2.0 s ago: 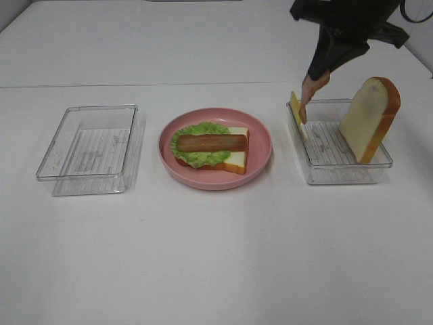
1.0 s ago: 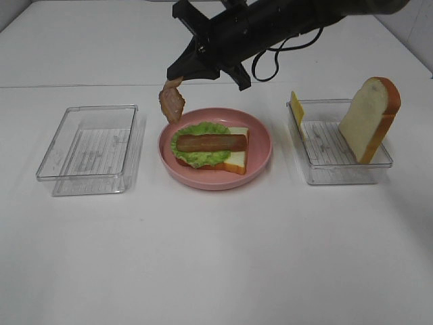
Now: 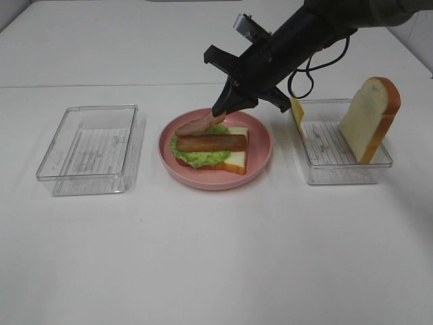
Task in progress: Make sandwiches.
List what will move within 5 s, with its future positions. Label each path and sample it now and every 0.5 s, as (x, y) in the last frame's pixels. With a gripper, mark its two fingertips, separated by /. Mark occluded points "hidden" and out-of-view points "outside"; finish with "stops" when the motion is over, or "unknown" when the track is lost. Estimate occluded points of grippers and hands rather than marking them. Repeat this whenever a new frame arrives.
bacon strip: (201, 123) (212, 142) stops
yellow cheese slice: (298, 114) (298, 114) (298, 114) (298, 114) (298, 114) (298, 114) (298, 115) (298, 116) (297, 101) (265, 82) (212, 95)
black robot gripper: (213, 113)/(216, 116) (207, 115)/(232, 127) (214, 108)/(253, 121) (239, 101)/(275, 107) (266, 95)/(298, 93) (276, 106)/(305, 100) (282, 111)/(304, 105) (289, 111)/(298, 108) (294, 90)/(298, 87) (264, 70)/(268, 67) (211, 80)/(214, 81)

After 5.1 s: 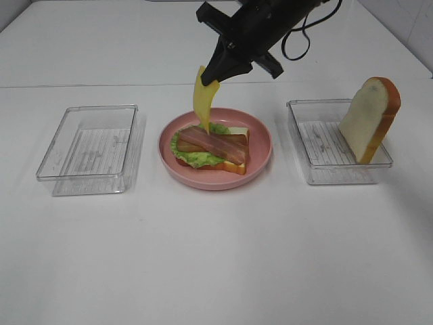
yellow cheese slice: (204, 98) (190, 128) (208, 135) (210, 139) stops
white bread slice: (370, 120) (370, 120) (370, 120) (370, 120) (370, 120) (370, 120) (370, 120) (370, 120) (370, 120) (367, 116) (357, 65)
black robot gripper: (204, 83)/(206, 85) (193, 113)/(196, 115) (221, 125)/(224, 124) (214, 98)/(245, 104) (247, 55)/(290, 58) (321, 17)/(369, 20) (372, 53)/(422, 60) (359, 85)/(405, 92) (359, 105)/(396, 106) (370, 104)/(383, 98) (365, 51)/(379, 47)

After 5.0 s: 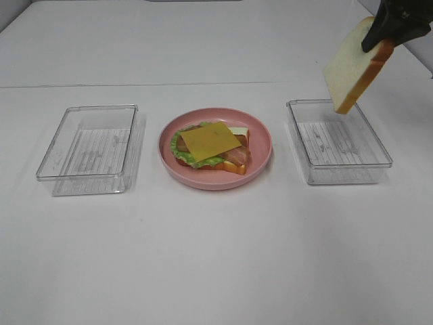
white bread slice: (357, 65) (298, 82) (239, 99) (200, 116) (201, 126) (204, 133) (204, 139) stops
black robot gripper: (365, 51)/(379, 47) (307, 69)/(321, 70) (248, 87)/(263, 94) (210, 105)/(224, 116) (209, 116)/(229, 131) (210, 121)/(240, 145) (231, 127)/(267, 146) (296, 108)/(342, 112) (355, 84)/(410, 81) outside outside

